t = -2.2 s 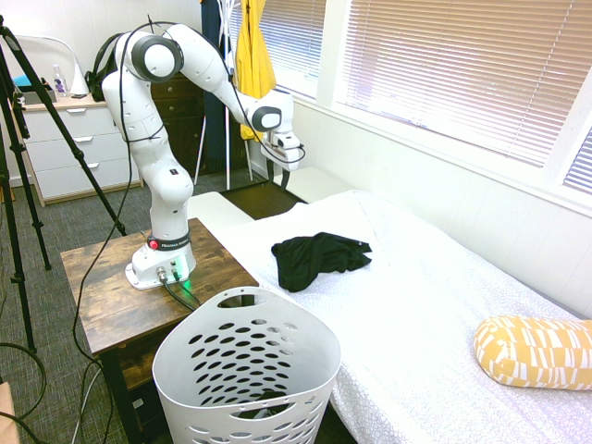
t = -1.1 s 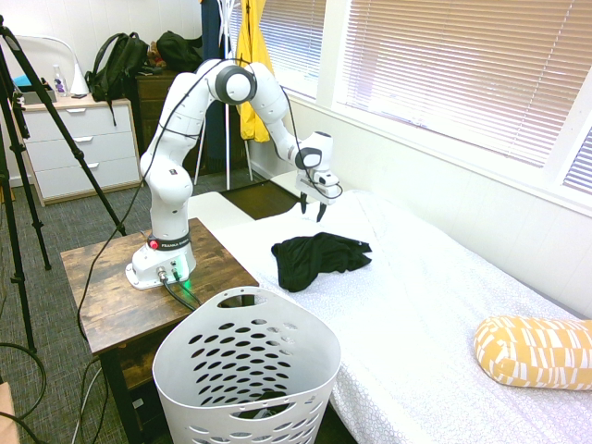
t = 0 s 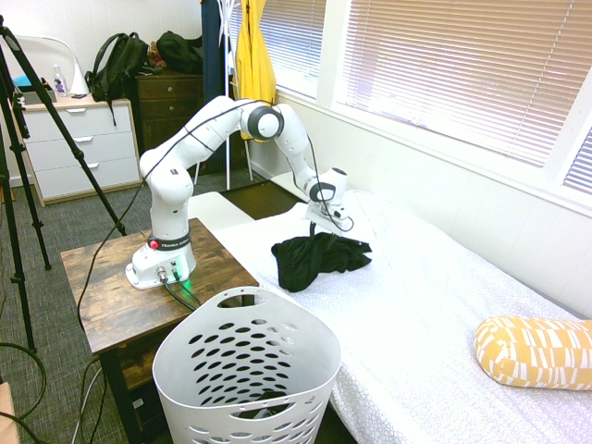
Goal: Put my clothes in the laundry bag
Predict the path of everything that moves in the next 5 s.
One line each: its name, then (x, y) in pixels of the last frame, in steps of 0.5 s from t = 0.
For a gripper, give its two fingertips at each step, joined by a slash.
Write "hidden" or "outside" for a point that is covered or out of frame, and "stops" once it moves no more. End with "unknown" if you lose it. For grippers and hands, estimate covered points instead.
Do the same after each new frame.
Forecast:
black garment: (317, 258) (317, 258) (317, 258) (317, 258) (317, 258) (317, 258) (317, 258) (318, 257) (320, 252) (323, 240) (327, 218)
gripper: (328, 249)/(314, 240) (326, 251)/(312, 242) (322, 254)/(308, 243) (318, 253)/(305, 242) (317, 253)/(304, 242) (315, 253)/(305, 243) (313, 250)/(308, 245) (312, 248)/(311, 247) (318, 235)/(318, 235) (325, 203)/(325, 202) (332, 171)/(332, 171)

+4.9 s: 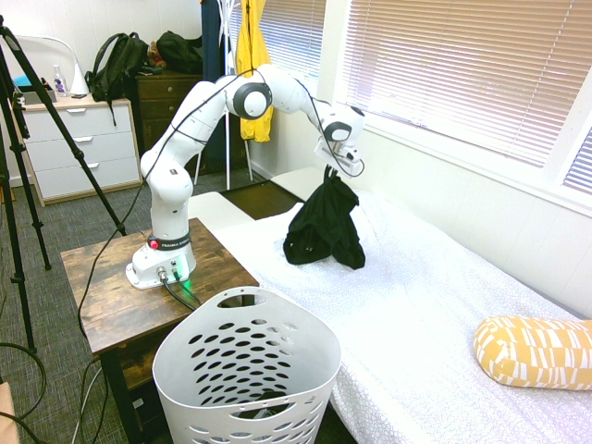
black garment: (325, 228) (334, 193) (338, 191) (334, 195) (328, 195) (316, 220) (275, 262) (265, 303) (264, 352) (263, 400) (263, 403)
gripper: (328, 181)/(328, 180) (340, 151)/(340, 151) (344, 142)/(343, 141) (341, 136)/(340, 136) (334, 134)/(334, 134) (313, 144)/(313, 143) (274, 190)/(274, 190) (261, 237)/(261, 237) (262, 250)/(261, 247) (273, 246)/(269, 234) (318, 222)/(308, 207)

